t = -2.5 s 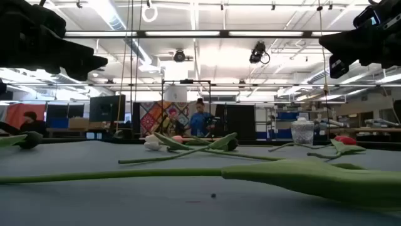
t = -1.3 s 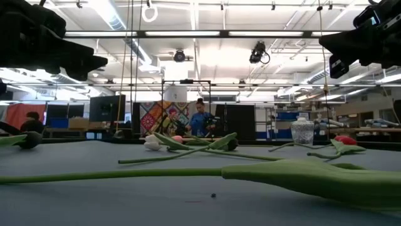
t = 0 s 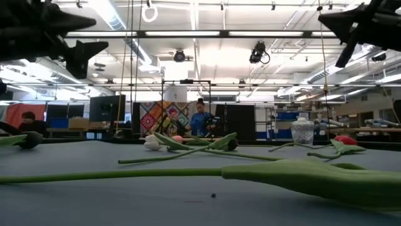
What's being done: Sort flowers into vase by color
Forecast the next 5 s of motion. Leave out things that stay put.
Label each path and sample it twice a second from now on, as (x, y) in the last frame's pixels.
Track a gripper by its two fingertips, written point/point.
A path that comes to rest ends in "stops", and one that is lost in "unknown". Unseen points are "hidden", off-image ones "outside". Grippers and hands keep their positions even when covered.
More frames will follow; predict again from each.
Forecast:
dark purple tulip: (14, 141) (14, 141) (14, 141) (14, 141) (14, 141) (14, 141) (14, 141) (19, 144) (22, 145) (29, 143) (41, 138)
robot's left gripper: (108, 44)/(96, 22) (103, 14)/outside (112, 40)/(109, 15) (111, 70)/(119, 51) (30, 117)/(50, 104) outside/(5, 95) outside outside/(1, 146) outside/(17, 137) (3, 160)/(27, 155) (12, 157)/(14, 156)
robot's right gripper: (318, 20)/(317, 22) (312, 34)/(311, 36) (297, 27)/(297, 29) (269, 25)/(269, 27) (257, 63)/(257, 65) (256, 75)/(256, 77) (257, 83)/(261, 92) (255, 80)/(263, 97) (255, 77)/(263, 95) stops

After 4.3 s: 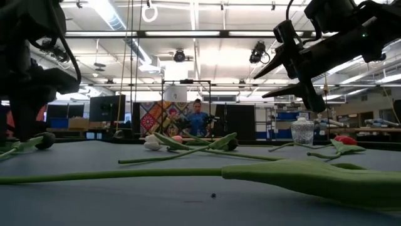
dark purple tulip: (24, 145) (36, 140) (49, 134) (137, 75) (209, 45) (230, 41) (252, 36) (261, 33) (262, 28) (265, 21) (276, 33)
robot's left gripper: outside/(22, 143) (6, 161)/(18, 158) (40, 140)/(41, 140) (148, 72)/(148, 71) (215, 42)/(215, 41) (235, 29)/(235, 28) (258, 29)/(258, 28) (264, 23)/(264, 22) (265, 23)/(265, 21) (265, 28)/(267, 21) (245, 37)/(251, 22)
robot's right gripper: (255, 77)/(263, 95) (255, 77)/(263, 94) (256, 70)/(260, 81) outside/(251, 13) (232, 15)/(237, 40) (236, 10)/(242, 32) (269, 5)/(274, 26) (261, 9)/(265, 27) (259, 16)/(260, 22) (260, 20)/(260, 20) (278, 32)/(279, 33)

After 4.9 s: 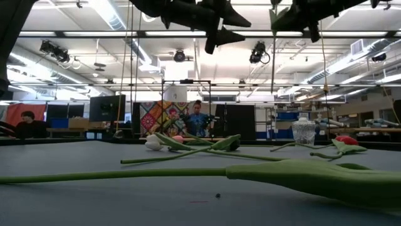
dark purple tulip: (275, 31) (282, 40) (288, 48) (294, 57) (296, 70) (295, 85) (289, 92) stops
robot's left gripper: (246, 37)/(251, 24) (248, 40)/(255, 26) (243, 49)/(249, 37) (236, 52)/(242, 43) (231, 55)/(237, 47) (229, 56)/(235, 48) (225, 67)/(231, 59) (222, 75)/(228, 67) (237, 84)/(245, 75) (238, 93)/(253, 83) (222, 126)/(239, 120)
robot's right gripper: (273, 30)/(274, 30) (291, 46)/(291, 46) (292, 41)/(292, 41) (291, 57)/(292, 57) (294, 63)/(294, 63) (295, 82)/(299, 82) (296, 85)/(306, 89) (310, 78)/(321, 82) (319, 80)/(330, 86) (336, 73)/(345, 83) (325, 66)/(333, 79)

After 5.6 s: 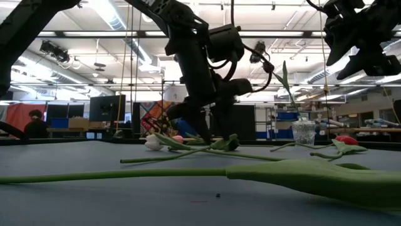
dark purple tulip: (195, 149) (217, 120) (239, 90) (260, 60) (272, 38) (272, 37) (272, 41) (290, 53) (303, 60) (310, 63) (300, 74)
robot's left gripper: (209, 145)/(226, 141) (210, 158)/(223, 156) (223, 145)/(225, 144) (271, 53)/(272, 52) (279, 23)/(280, 21) (280, 23)/(281, 19) (276, 31)/(279, 17) (269, 44)/(273, 24) (245, 51)/(250, 37) (234, 63)/(241, 52) (231, 66)/(238, 55)
robot's right gripper: (329, 65)/(339, 78) (327, 69)/(338, 82) (307, 61)/(316, 74) (281, 32)/(285, 48) (273, 24)/(276, 38) (272, 28)/(272, 32) (273, 36)/(273, 36) (290, 48)/(290, 48) (302, 55)/(302, 55) (308, 56)/(308, 56) (297, 69)/(297, 69)

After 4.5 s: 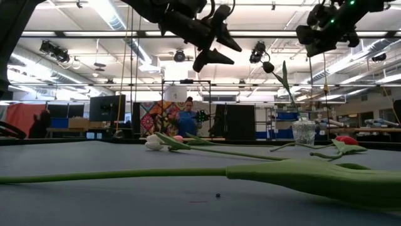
dark purple tulip: (310, 63) (300, 74) (301, 81) (302, 88) (303, 92) stops
robot's left gripper: (234, 63)/(241, 52) (231, 66)/(238, 55) (227, 72)/(235, 61) (213, 87)/(223, 78) (220, 82)/(232, 72) (220, 81)/(234, 71) (211, 82)/(227, 72) (198, 73)/(215, 62) (185, 57)/(197, 40) (183, 46)/(196, 21) (208, 19)/outside
robot's right gripper: (308, 56)/(308, 56) (297, 69)/(297, 69) (295, 88)/(301, 89) (306, 78)/(319, 81) (301, 60)/(311, 69) (292, 54)/(298, 63) (278, 55)/(284, 66) outside/(252, 14) (251, 31)/(256, 47) (296, 45)/(307, 59) outside

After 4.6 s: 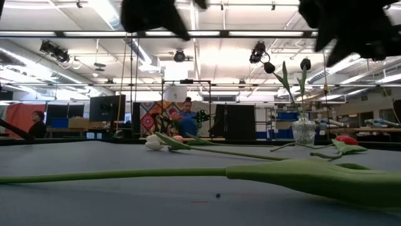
robot's left gripper: (192, 41)/(208, 13) (205, 10)/outside outside outside (197, 39)/(222, 10) (199, 62)/(225, 43) (225, 65)/(247, 45) (229, 70)/(247, 53) (229, 71)/(246, 54) stops
robot's right gripper: (319, 51)/(330, 65) outside outside (379, 105)/(398, 104) (321, 117)/(334, 120) (284, 114)/(293, 118) (343, 106)/(351, 113) outside outside outside outside

